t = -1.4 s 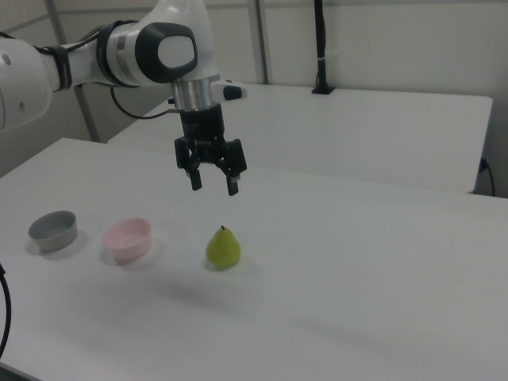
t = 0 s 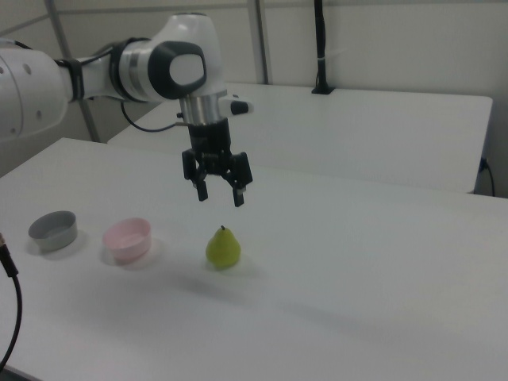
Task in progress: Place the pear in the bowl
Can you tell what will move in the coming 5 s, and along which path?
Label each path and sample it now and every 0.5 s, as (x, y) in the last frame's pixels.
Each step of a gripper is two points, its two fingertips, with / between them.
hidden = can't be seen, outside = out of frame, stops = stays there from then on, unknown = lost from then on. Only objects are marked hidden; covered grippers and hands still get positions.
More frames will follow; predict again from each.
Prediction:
green pear: (223, 248) (223, 248) (223, 248) (217, 238) (204, 219) (192, 200) (158, 189) (130, 196) (126, 214) (122, 232) (121, 234)
gripper: (239, 205)/(206, 201) (240, 231)/(208, 227) (235, 247)/(204, 243) (233, 251)/(209, 249) (236, 236)/(211, 234) (219, 202)/(193, 199) (165, 190)/(140, 190) (131, 198)/(107, 200) (130, 223)/(106, 225) (134, 224)/(103, 226) (133, 210)/(102, 212)

